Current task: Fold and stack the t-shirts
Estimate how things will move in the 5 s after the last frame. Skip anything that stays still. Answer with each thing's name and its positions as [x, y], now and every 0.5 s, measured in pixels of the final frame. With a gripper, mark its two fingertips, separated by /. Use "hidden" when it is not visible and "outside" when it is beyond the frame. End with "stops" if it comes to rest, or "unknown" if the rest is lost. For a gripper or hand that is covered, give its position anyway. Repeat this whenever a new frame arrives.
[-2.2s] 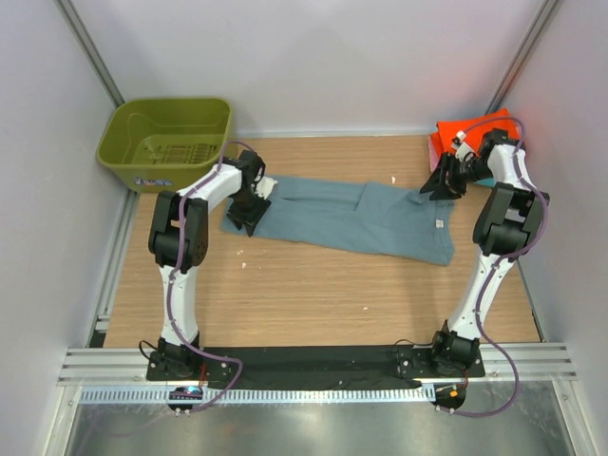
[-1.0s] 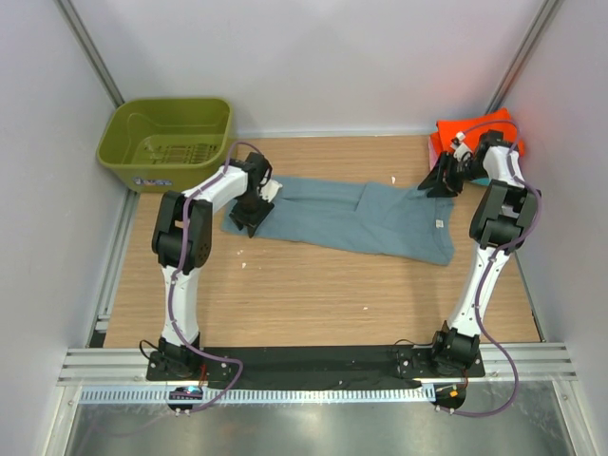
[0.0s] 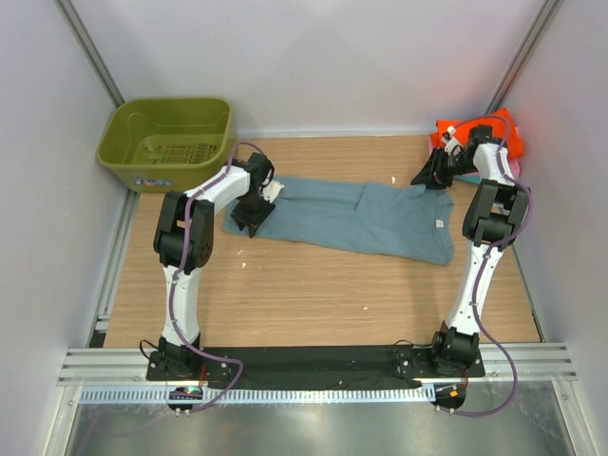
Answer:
grey-blue t-shirt: [348, 218] [349, 217] [349, 215] [349, 215] [349, 215] [345, 212] [338, 206] [330, 202] stops
robot's left gripper: [245, 231]/[253, 237] [245, 231]/[254, 237] [245, 231]/[253, 236] [248, 204]/[272, 216] [244, 192]/[270, 203] [238, 214]/[264, 225] [230, 236]/[257, 245] [222, 234]/[250, 249] [215, 223]/[240, 240] [210, 245]/[233, 259] [221, 257]/[232, 264]
robot's right gripper: [411, 184]/[415, 187] [411, 178]/[412, 178] [413, 170]/[420, 170] [420, 143]/[454, 138] [392, 177]/[421, 180] [385, 206]/[412, 210] [378, 192]/[405, 196] [362, 174]/[389, 176] [373, 184]/[400, 190] [376, 202]/[402, 210] [372, 194]/[398, 202]

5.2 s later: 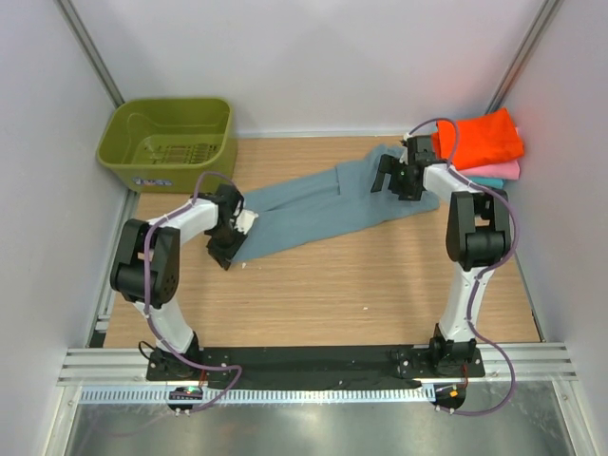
grey-blue t-shirt: [330, 202] [321, 201] [306, 199] [308, 199] [309, 200] [313, 209] [314, 221] [315, 227] stops
robot's left gripper: [225, 267]/[228, 268] [243, 306]/[244, 307] [256, 285]/[261, 292] [227, 251]/[245, 273] [234, 262]/[246, 277] [257, 289]/[265, 308] [292, 309]/[299, 329] [321, 314]/[329, 335] [337, 313]/[346, 334] [344, 287]/[351, 318] [299, 248]/[321, 266]
robot's right gripper: [373, 191]/[399, 198] [364, 178]/[389, 183] [353, 171]/[378, 173] [354, 173]/[379, 175] [355, 174]/[380, 174] [351, 168]/[376, 169] [336, 160]/[359, 161] [322, 159]/[345, 159] [311, 158]/[333, 158] [330, 146]/[354, 147] [358, 176]/[381, 185]

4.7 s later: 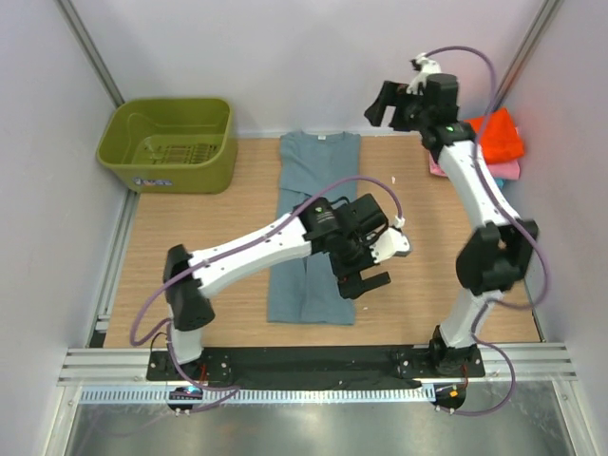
grey-blue t-shirt: [315, 228] [315, 228] [315, 228] [315, 228] [315, 228] [317, 226] [318, 203] [318, 190] [319, 184] stops
robot's left gripper: [347, 262]/[357, 297] [272, 285]/[297, 291] [258, 319]/[281, 311] [264, 314]/[282, 304] [268, 314]/[279, 308] [277, 309]/[278, 308] [294, 252]/[294, 252] [289, 204]/[289, 204] [293, 185]/[293, 185] [287, 176]/[293, 173] [265, 193]/[282, 184]
robot's right gripper: [364, 115]/[392, 117] [353, 266]/[376, 284] [348, 299]/[370, 319] [338, 298]/[358, 317] [339, 308]/[352, 320] [347, 311]/[347, 311] [354, 259]/[354, 259] [351, 201]/[351, 201] [344, 191]/[344, 191] [340, 169]/[349, 175] [360, 182]/[375, 195]

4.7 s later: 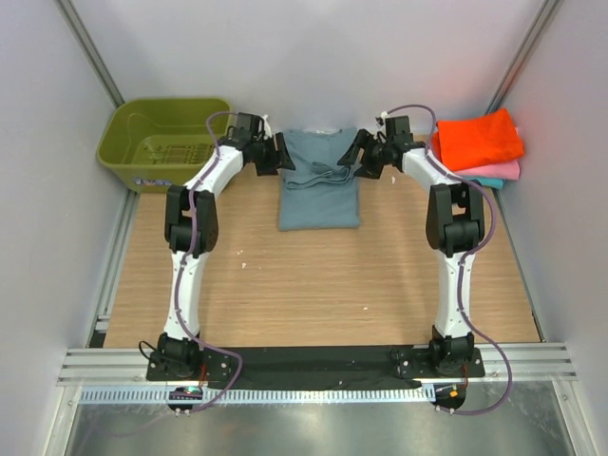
grey-blue t-shirt: [319, 180] [319, 180] [319, 180] [320, 180] [322, 183] [325, 194] [321, 198] [320, 193] stops
robot's left gripper: [279, 173]/[294, 168] [262, 219]/[278, 208] [274, 234]/[289, 221] [285, 231]/[293, 225] [291, 225]/[291, 225] [302, 212]/[302, 211] [290, 224]/[290, 224] [278, 165]/[296, 160] [270, 161]/[291, 160] [294, 198]/[308, 193] [292, 206]/[307, 200]
robot's right gripper: [340, 164]/[355, 174] [357, 204]/[371, 218] [350, 218]/[364, 233] [346, 218]/[354, 229] [353, 222]/[354, 223] [360, 217]/[362, 218] [361, 215]/[362, 216] [341, 150]/[353, 162] [354, 159]/[370, 169] [352, 183]/[368, 193] [349, 175]/[362, 184]

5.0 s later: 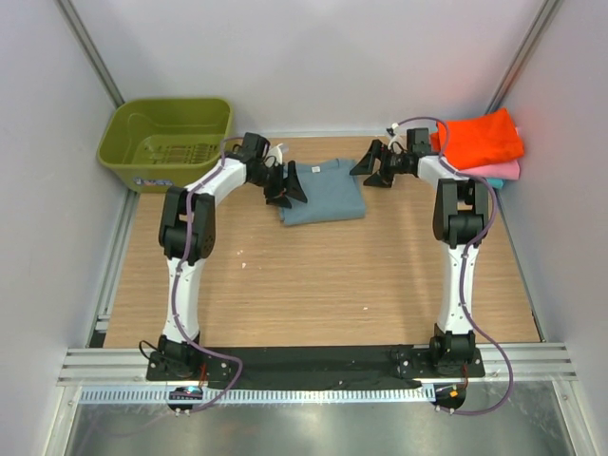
grey-blue t-shirt: [320, 192] [318, 193] [316, 194] [319, 195] [338, 192] [387, 179] [435, 148] [467, 135] [472, 142] [477, 146] [479, 145]
robot's left gripper: [292, 206]/[307, 200] [291, 205]/[306, 199] [290, 204]/[304, 199] [290, 204]/[305, 199] [287, 181]/[303, 179] [283, 170]/[299, 170] [295, 189]/[311, 189] [302, 193]/[318, 196] [311, 201]/[327, 206] [305, 197]/[324, 204] [277, 164]/[305, 175]
robot's right gripper: [350, 175]/[363, 184] [338, 180]/[349, 188] [338, 186]/[347, 191] [343, 194]/[345, 195] [366, 177]/[368, 176] [407, 160]/[410, 158] [458, 119]/[461, 118] [500, 110]/[503, 109] [507, 121]/[510, 120] [513, 94]/[553, 90] [412, 144]/[446, 143]

